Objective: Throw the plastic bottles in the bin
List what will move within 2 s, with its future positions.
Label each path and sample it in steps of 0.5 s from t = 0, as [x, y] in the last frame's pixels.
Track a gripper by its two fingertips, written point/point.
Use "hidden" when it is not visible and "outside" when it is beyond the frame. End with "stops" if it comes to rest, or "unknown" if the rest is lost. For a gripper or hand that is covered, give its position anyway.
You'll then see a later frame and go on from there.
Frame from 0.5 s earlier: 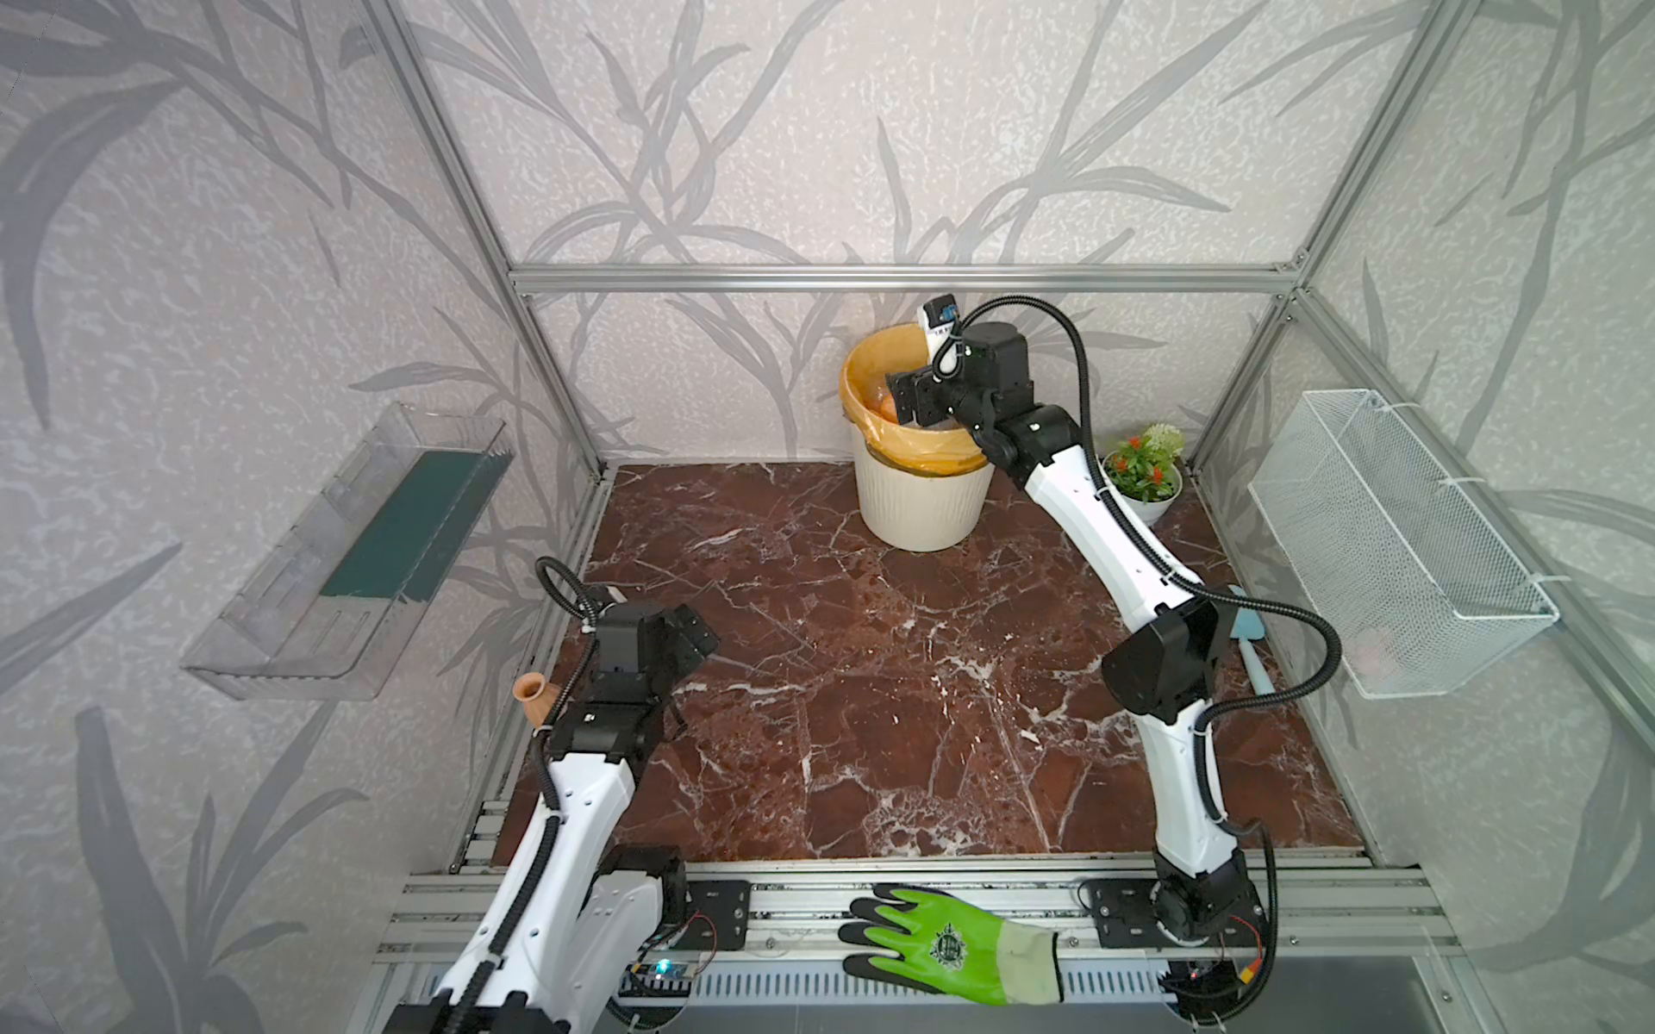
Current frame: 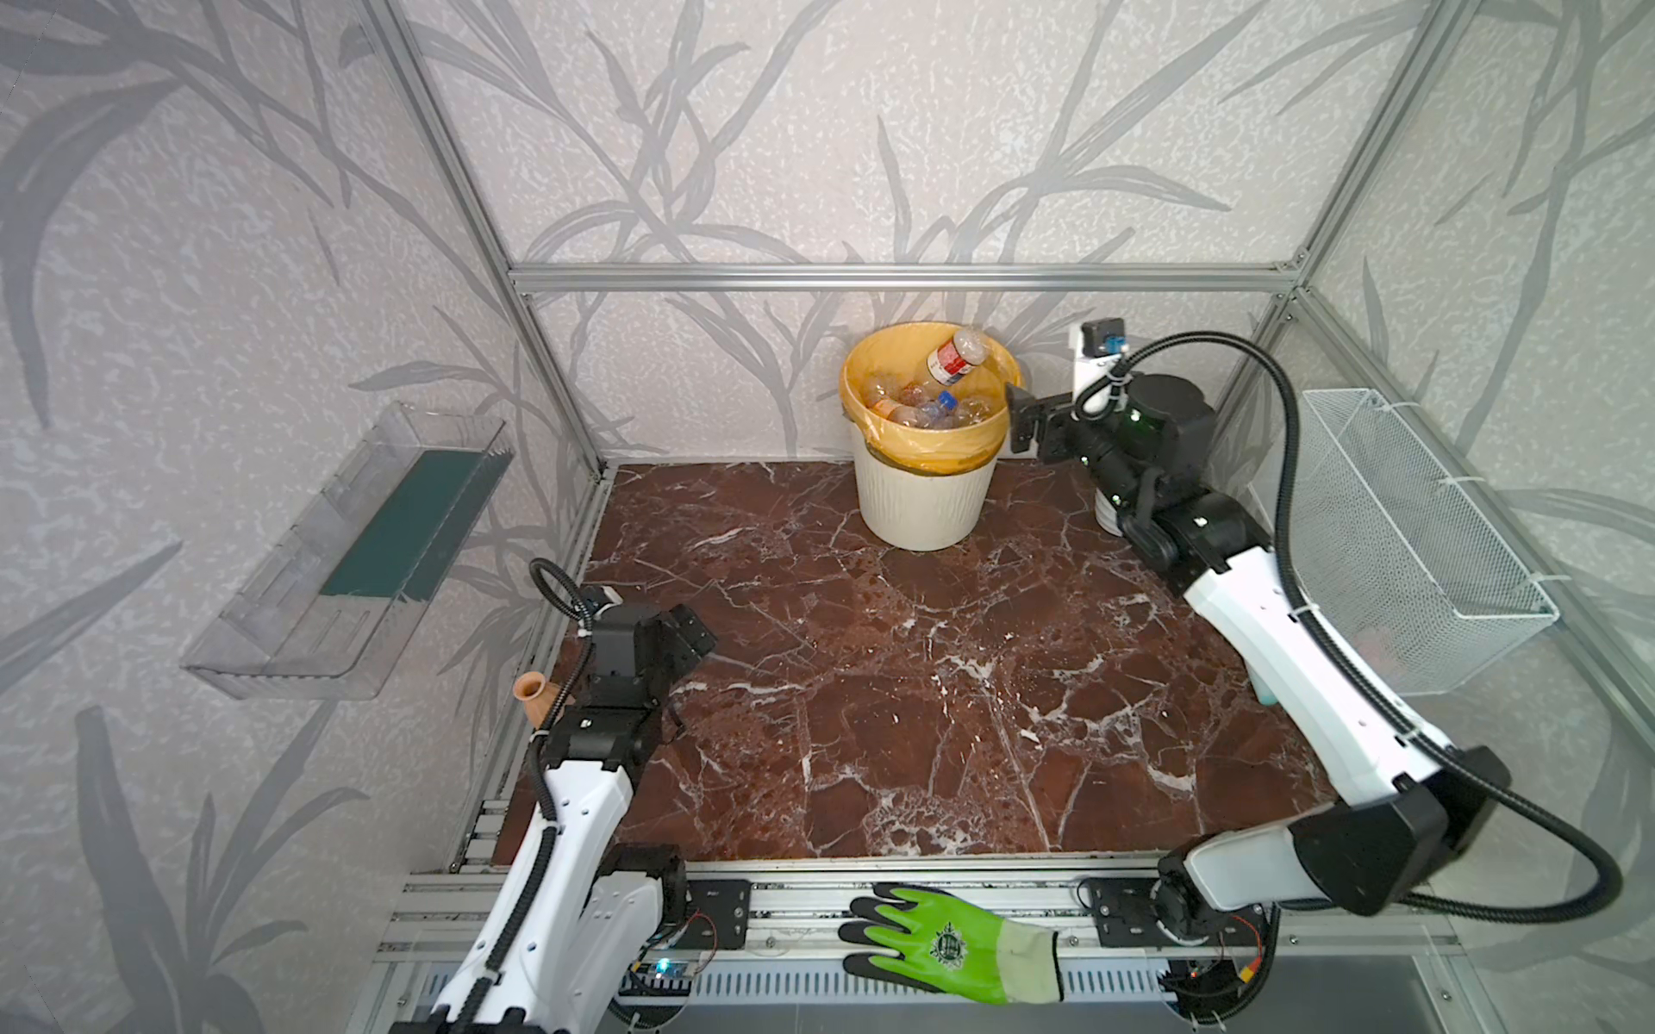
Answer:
robot's left gripper: [642, 656]/[695, 614] [626, 663]/[681, 620] [608, 656]/[668, 617] [615, 641]/[677, 615] [640, 614]/[702, 599]
robot's right gripper: [1009, 386]/[1087, 370] [1072, 601]/[1141, 596] [1060, 617]/[1123, 610] [1063, 599]/[1127, 594] [1064, 598]/[1128, 593]

